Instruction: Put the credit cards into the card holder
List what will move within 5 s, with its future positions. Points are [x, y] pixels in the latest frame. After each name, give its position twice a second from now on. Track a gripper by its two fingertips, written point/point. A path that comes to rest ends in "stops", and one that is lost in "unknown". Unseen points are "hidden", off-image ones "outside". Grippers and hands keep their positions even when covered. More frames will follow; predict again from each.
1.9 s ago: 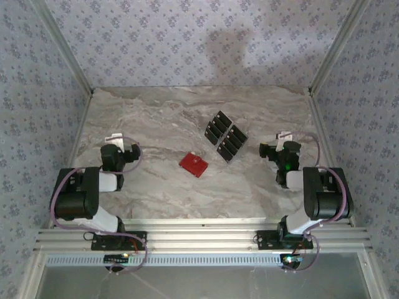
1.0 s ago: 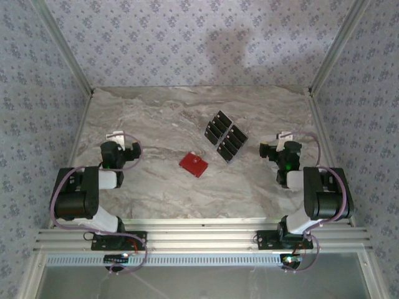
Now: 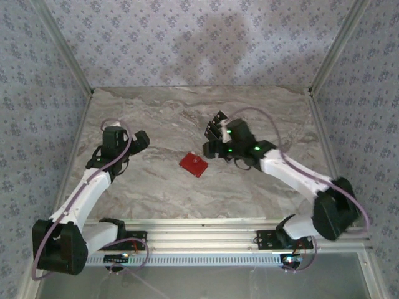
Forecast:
red card holder: [193, 164] [193, 164] [193, 164] [185, 167] [185, 167] [185, 167] [185, 167] [187, 168] [187, 166] [185, 163] [183, 158]
robot's left gripper: [124, 147]/[143, 136] [128, 154]/[146, 142] [129, 154]/[147, 143] [129, 155]/[148, 144] [128, 154]/[146, 142] [127, 156]/[145, 143] [127, 156]/[145, 143] [127, 156]/[145, 143] [127, 156]/[145, 143] [142, 159]/[158, 146] [159, 159]/[170, 144]
robot's right gripper: [206, 148]/[223, 146] [190, 157]/[206, 155] [191, 164]/[207, 162] [180, 175]/[196, 172] [186, 159]/[200, 157] [183, 161]/[196, 159] [186, 164]/[196, 163] [189, 165]/[193, 164] [189, 161]/[190, 161] [187, 157]/[188, 157] [185, 150]/[185, 150]

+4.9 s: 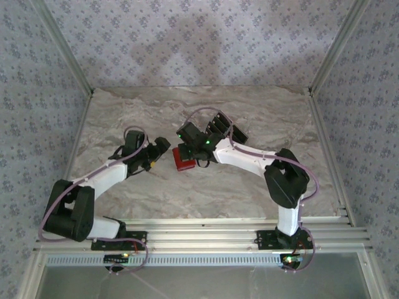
robot's left gripper: [156, 159]/[168, 145] [166, 155]/[175, 141] [174, 149]/[178, 143] [175, 147]/[175, 147] [175, 142]/[175, 141] [176, 141]/[177, 140] [174, 142]/[179, 139] [166, 155]/[178, 148] [165, 157]/[178, 150] [164, 157]/[178, 150] [161, 162]/[176, 155]
robot's right gripper: [185, 151]/[186, 151] [184, 150]/[185, 150] [183, 149]/[183, 149] [194, 150]/[194, 150] [198, 148]/[205, 148] [195, 151]/[202, 151] [196, 154]/[196, 154] [196, 155]/[196, 155] [189, 149]/[190, 149] [200, 153]/[200, 153] [209, 162]/[216, 162]

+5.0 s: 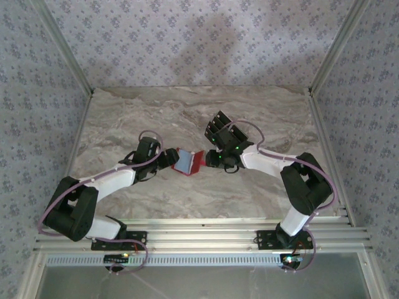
robot's left gripper: [161, 162]/[176, 155] [164, 164]/[178, 158] [182, 163]/[196, 160] [192, 171]/[208, 169] [190, 165]/[206, 163] [182, 168]/[197, 168] [162, 162]/[178, 159] [160, 164]/[175, 160] [171, 160]/[181, 155] [176, 157]/[182, 155] [176, 158]/[183, 155]
robot's right gripper: [209, 162]/[216, 162] [203, 152]/[210, 152] [208, 144]/[215, 145] [214, 146]/[221, 147] [206, 150]/[212, 151] [196, 148]/[202, 149] [201, 164]/[203, 165] [206, 171]/[207, 171] stops

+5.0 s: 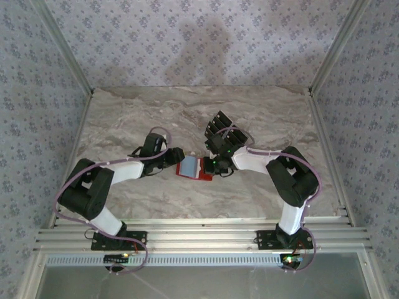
robot's left gripper: [176, 158]/[183, 155] [179, 159]/[181, 158] [178, 160]/[180, 159] [179, 157]/[180, 157] [181, 154]/[181, 153] [189, 154]/[189, 154] [184, 158]/[185, 158] [184, 155]/[184, 155] [184, 155]/[184, 155] [184, 155]/[184, 155] [187, 154]/[187, 154]
robot's right gripper: [206, 171]/[207, 171] [206, 171]/[207, 171] [206, 171]/[207, 171] [206, 171]/[207, 171] [203, 168]/[204, 168] [203, 168]/[204, 168] [213, 163]/[218, 163] [211, 165]/[221, 165] [205, 170]/[218, 168] [212, 169]/[216, 168] [216, 168]/[217, 168]

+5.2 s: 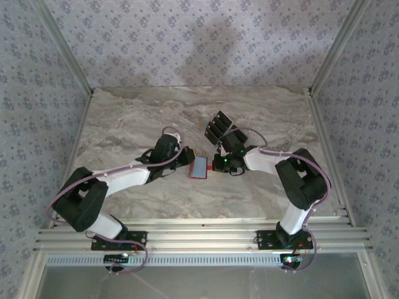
red card holder: [198, 167] [198, 167] [196, 167] [193, 168] stops
robot's left gripper: [194, 154]/[194, 154] [190, 155]/[190, 155] [186, 157]/[186, 157] [180, 157]/[180, 157] [167, 166]/[174, 166] [164, 162]/[174, 163] [161, 154]/[174, 154] [160, 160]/[173, 160] [161, 172]/[174, 173] [160, 170]/[173, 171] [154, 165]/[166, 165]
robot's right gripper: [214, 167]/[214, 167] [212, 167]/[216, 168] [201, 158]/[206, 158] [197, 168]/[201, 168] [197, 168]/[201, 168] [196, 167]/[204, 167] [197, 165]/[206, 165] [197, 166]/[206, 166] [194, 165]/[204, 165] [190, 166]/[199, 167] [187, 165]/[196, 167]

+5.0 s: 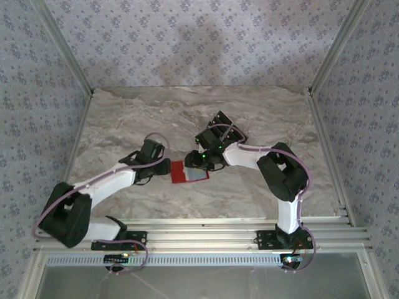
robot's left gripper: [154, 165]/[167, 165] [165, 174]/[179, 174] [176, 173]/[189, 173] [178, 172]/[192, 173] [177, 173]/[188, 174] [177, 173]/[188, 174] [177, 173]/[188, 174] [176, 171]/[189, 172] [159, 168]/[174, 168] [146, 167]/[162, 163] [147, 171]/[167, 166]
robot's right gripper: [187, 165]/[196, 167] [186, 165]/[194, 167] [185, 165]/[194, 167] [185, 165]/[194, 167] [187, 162]/[196, 165] [192, 157]/[201, 159] [191, 163]/[200, 165] [187, 163]/[196, 165] [174, 163]/[183, 164] [168, 173]/[178, 173] [181, 154]/[192, 155]

